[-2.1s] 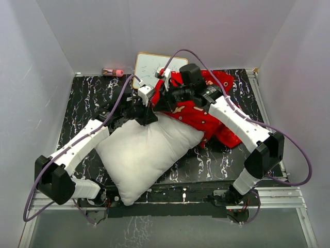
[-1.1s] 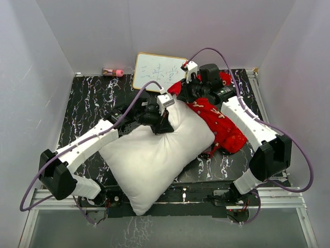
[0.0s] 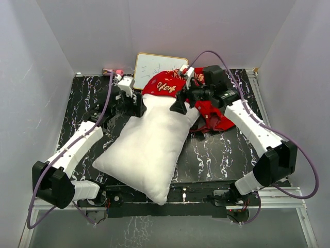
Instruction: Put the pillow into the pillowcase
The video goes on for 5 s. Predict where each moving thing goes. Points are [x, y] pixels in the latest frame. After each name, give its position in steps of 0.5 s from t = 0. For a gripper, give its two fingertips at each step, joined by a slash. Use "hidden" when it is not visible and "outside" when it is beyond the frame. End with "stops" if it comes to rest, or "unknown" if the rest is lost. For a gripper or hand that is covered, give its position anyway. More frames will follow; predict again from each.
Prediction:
white pillow: [151, 144] [151, 145] [149, 144] [146, 143] [152, 135] [154, 125] [144, 123] [141, 124] [141, 123] [142, 122] [153, 120]
red patterned pillowcase: [193, 98] [195, 96] [194, 96] [195, 97] [199, 92] [203, 97] [205, 114] [206, 114] [206, 114] [206, 114] [210, 105]
robot's left gripper: [133, 105]/[146, 108] [157, 106]/[175, 115] [159, 124]/[175, 135] [161, 125]/[161, 126] [166, 118]/[166, 118] [155, 97]/[155, 97] [149, 99]/[149, 98] [130, 86]/[142, 86] [144, 111]/[156, 128] [146, 124]/[146, 125] [163, 110]/[163, 110]
robot's right gripper: [170, 108]/[177, 97] [199, 118]/[212, 107] [202, 120]/[208, 117] [181, 108]/[181, 108] [173, 98]/[173, 97] [170, 93]/[170, 91] [160, 105]/[162, 103] [164, 101]/[172, 89] [165, 97]/[172, 90] [164, 98]/[171, 90] [172, 88]/[178, 71]

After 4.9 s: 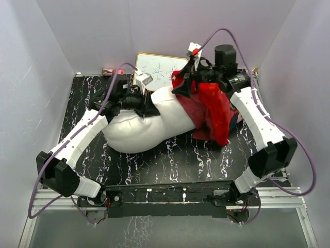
white pillow: [153, 119] [156, 130] [154, 132] [153, 132] [152, 132] [152, 132] [152, 132] [146, 130] [141, 129] [139, 130] [137, 129]
red patterned pillowcase: [210, 106] [205, 101] [202, 100] [202, 91] [198, 83] [194, 88] [195, 88] [191, 92] [190, 96] stops
robot's left gripper: [160, 113]/[161, 113] [157, 113]/[157, 113] [151, 114]/[151, 114] [149, 115]/[149, 114] [148, 115]/[148, 115] [148, 116]/[148, 115] [148, 116]/[148, 116] [148, 112]/[149, 111] [147, 101]/[147, 100] [112, 95]/[129, 92] [150, 126]/[162, 143]
robot's right gripper: [171, 91]/[176, 76] [191, 83]/[201, 64] [219, 114]/[234, 102] [236, 79]/[236, 78] [223, 61]/[239, 49] [202, 114]/[213, 99] [196, 120]/[207, 110] [196, 115]/[197, 114] [169, 105]/[170, 104] [179, 117]/[179, 116] [173, 109]/[173, 108]

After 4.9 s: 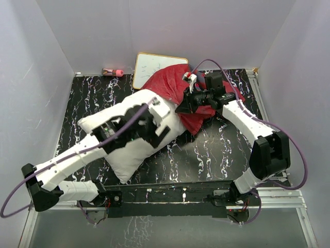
white pillow: [137, 129] [136, 128] [136, 128] [152, 132] [154, 131] [153, 131] [154, 129] [154, 126] [155, 124] stops
red patterned pillowcase: [190, 96] [189, 95] [189, 95] [193, 88] [189, 94] [191, 95] [196, 93] [203, 92] [210, 92] [217, 100] [223, 107]
robot's left gripper: [149, 120]/[163, 135] [148, 125]/[157, 142] [153, 132]/[153, 132] [157, 114]/[157, 114] [151, 121]/[151, 121] [149, 119]/[150, 119] [151, 117]/[152, 117] [152, 114]/[153, 114] [158, 98]/[159, 97] [156, 108]/[161, 104] [126, 85]/[143, 87]
robot's right gripper: [175, 111]/[175, 110] [172, 108]/[172, 108] [171, 111]/[171, 111] [152, 90]/[153, 89] [176, 106]/[181, 94] [198, 134]/[211, 125] [196, 128]/[209, 121] [196, 121]/[197, 120] [192, 94]/[193, 93] [180, 108]/[181, 108] [182, 103]/[183, 103]

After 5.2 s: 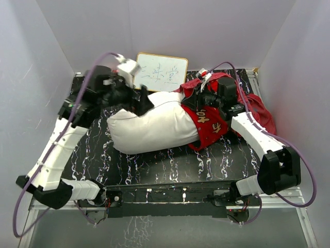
white pillow: [157, 123] [159, 123] [161, 125] [162, 129] [162, 129] [162, 129] [157, 130] [151, 129] [150, 128] stops
red patterned pillowcase: [225, 110] [224, 109] [213, 100] [190, 83] [189, 84] [189, 84] [187, 85] [213, 109] [212, 108] stops
robot's left gripper: [138, 95]/[154, 105] [142, 113]/[150, 121] [168, 120]/[168, 120] [154, 123]/[154, 123] [153, 125]/[153, 125] [152, 124]/[153, 124] [149, 118]/[149, 118] [151, 109]/[151, 109] [125, 101]/[141, 103] [151, 122]/[163, 137] [155, 131]/[162, 149]
robot's right gripper: [182, 102]/[182, 102] [181, 103]/[182, 102] [165, 81]/[165, 80] [166, 109]/[172, 101] [189, 100]/[201, 89] [191, 102]/[200, 94] [183, 95]/[183, 95] [170, 114]/[171, 113] [181, 121]/[186, 108] [188, 134]/[195, 119] [191, 142]/[198, 127]

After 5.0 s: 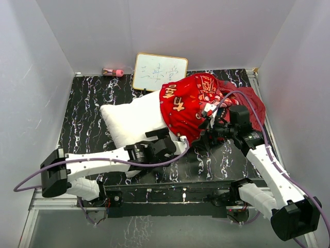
white pillow: [148, 126] [152, 124] [157, 124] [157, 125] [152, 124] [162, 139] [159, 131] [157, 124] [157, 122] [154, 120] [152, 119]
red patterned pillowcase: [210, 106] [209, 106] [210, 104] [210, 100] [210, 97] [222, 121] [216, 116] [212, 112] [211, 110] stops
robot's left gripper: [156, 132]/[162, 150] [158, 138]/[158, 139] [166, 123]/[167, 124] [168, 116]/[169, 116] [161, 107]/[161, 107] [162, 117]/[163, 117] [131, 109]/[143, 102] [114, 109]/[130, 107] [117, 133]/[131, 125] [127, 138]/[132, 134] [133, 127]/[134, 126]
robot's right gripper: [191, 142]/[198, 127] [192, 149]/[197, 133] [192, 145]/[198, 129] [195, 130]/[200, 126] [189, 112]/[190, 111] [166, 114]/[166, 113] [164, 100]/[169, 93] [176, 107]/[183, 91] [183, 120]/[192, 110] [183, 114]/[183, 113] [154, 112]/[154, 111]

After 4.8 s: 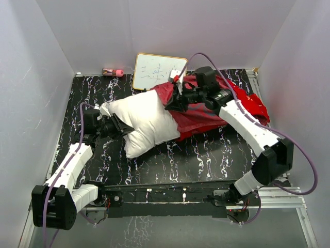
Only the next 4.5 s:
red patterned pillowcase: [209, 106] [208, 113] [206, 115] [205, 115] [205, 115] [205, 115] [205, 115] [206, 115] [202, 114] [193, 113]
robot's left gripper: [133, 130]/[134, 129] [128, 130]/[135, 124] [117, 123]/[131, 119] [125, 135]/[135, 130] [127, 133]/[135, 126] [121, 138]/[133, 132] [121, 137]/[135, 135] [137, 138]/[138, 138] [140, 133]/[141, 133] [143, 129]/[144, 129]
robot's right gripper: [164, 108]/[164, 107] [157, 125]/[157, 121] [176, 116]/[179, 100] [181, 128]/[184, 112] [176, 129]/[181, 113] [172, 137]/[178, 123] [173, 137]/[179, 122] [175, 131]/[177, 124] [159, 117]/[159, 116] [147, 118]/[147, 117]

